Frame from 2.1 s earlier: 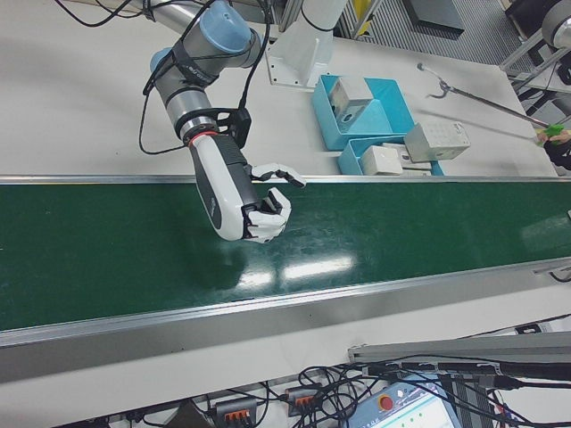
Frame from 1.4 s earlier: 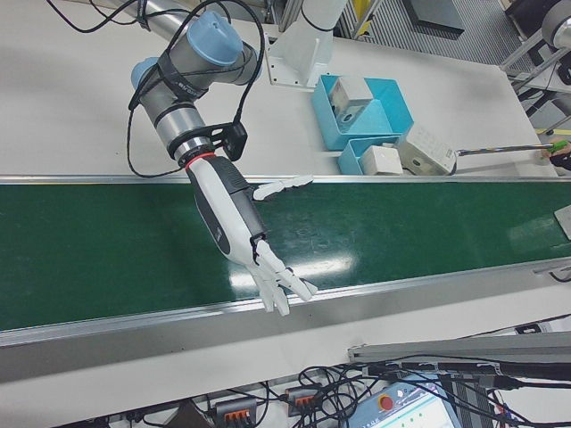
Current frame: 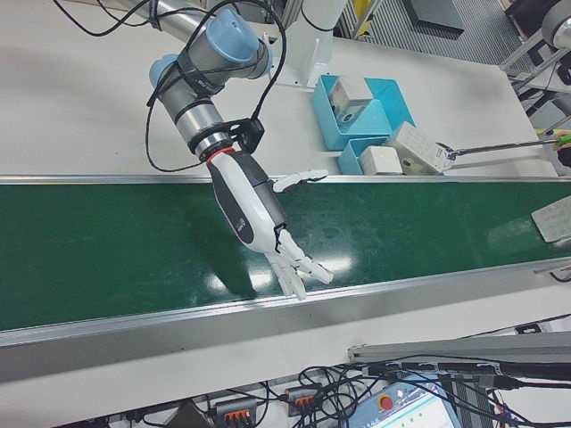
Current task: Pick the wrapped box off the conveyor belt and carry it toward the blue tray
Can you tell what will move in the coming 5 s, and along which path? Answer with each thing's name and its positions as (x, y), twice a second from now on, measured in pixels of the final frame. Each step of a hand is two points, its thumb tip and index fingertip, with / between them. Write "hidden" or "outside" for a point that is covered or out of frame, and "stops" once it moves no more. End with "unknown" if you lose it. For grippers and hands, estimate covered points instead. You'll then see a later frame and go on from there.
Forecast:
wrapped white box: (566, 216) (561, 215) (555, 215) (547, 215) (538, 216) (529, 216) (519, 217) (509, 217) (498, 218) (490, 218) (475, 218)
large blue tray: (365, 113) (365, 113) (365, 113) (365, 113) (365, 113) (365, 113) (368, 124) (373, 142) (378, 158) stops
small blue tray: (390, 166) (390, 166) (394, 166) (416, 165) (446, 149) (476, 133) (487, 128) stops
white and teal box: (350, 102) (350, 102) (350, 102) (350, 102) (350, 102) (350, 102) (353, 114) (359, 133) (365, 152) stops
white printed carton: (418, 151) (418, 151) (422, 151) (443, 148) (469, 131) (495, 114) (505, 108) stops
small white box: (380, 164) (380, 164) (385, 165) (414, 165) (457, 155) (499, 144) (515, 140) stops
flat white carton: (406, 159) (406, 159) (406, 159) hidden hidden (483, 116) stops
metal reacher tool with green handle: (504, 148) (509, 154) (514, 157) (520, 142) (510, 112) (499, 81) (492, 84) (487, 105) (482, 124) (480, 113) (450, 79)
white five-fingered robot hand: (327, 173)/(332, 278) (333, 168)/(342, 271) (337, 166)/(349, 267) (337, 170)/(349, 270) (341, 167)/(355, 268) (346, 165)/(360, 266) stops
human hand: (559, 145)/(555, 142) outside outside outside outside (558, 95)/(553, 98) outside outside outside outside (513, 83)/(512, 73)

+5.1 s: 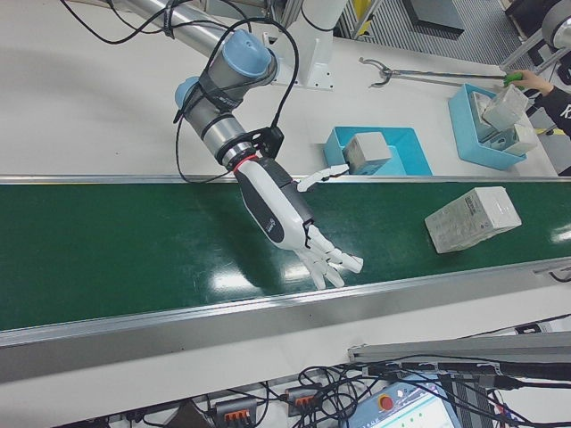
wrapped white box: (473, 218) (460, 219) (447, 220) (438, 221) (422, 222) (407, 222) (391, 223) (382, 220) (391, 204) (404, 185) (422, 141)
small blue tray: (487, 128) (496, 130) (504, 133) (513, 134) (510, 129) (508, 124) (505, 120) (502, 133) stops
white printed carton: (505, 108) (516, 111) (527, 115) (543, 118) (548, 132) (552, 146) (557, 159) (554, 161) hidden hidden hidden
small white box: (515, 140) (521, 143) (527, 145) (533, 144) (530, 152) (527, 159) (524, 167) (524, 168) (525, 168) (527, 168) hidden
flat white carton: (483, 116) (493, 118) (502, 120) (515, 122) hidden hidden hidden hidden hidden hidden hidden
white five-fingered robot hand: (349, 167)/(362, 265) (347, 169)/(360, 266) (346, 172)/(359, 267) (346, 172)/(360, 267) (352, 176)/(365, 268) (358, 180)/(370, 270) (364, 184)/(376, 271) (375, 184)/(389, 270) (384, 173)/(402, 244) (393, 160)/(414, 214) (410, 121)/(434, 162)
human hand: (513, 83)/(512, 73) (533, 98)/(529, 89) (553, 112)/(546, 104) outside outside outside (532, 109)/(539, 92) outside outside (558, 167)/(560, 175) (554, 166)/(556, 172)

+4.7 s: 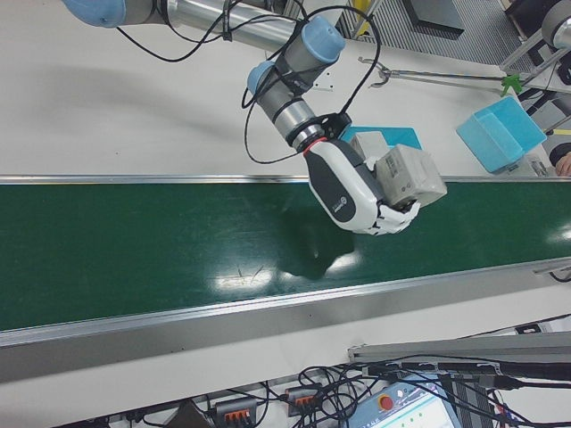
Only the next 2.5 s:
wrapped white box: (408, 179) (429, 122) (437, 115) (442, 120) (423, 139) (399, 160)
metal reacher tool with green handle: (443, 76) (443, 76) (447, 79) (451, 84) (494, 99) (544, 117)
white five-fingered robot hand: (396, 156)/(418, 204) (417, 103)/(442, 141) (425, 97)/(450, 132) (431, 103)/(454, 136) (436, 101)/(464, 148) (442, 96)/(474, 161)
human hand: (558, 167)/(560, 175) (552, 165)/(554, 171) (538, 139)/(539, 138) (524, 108)/(522, 99) outside outside

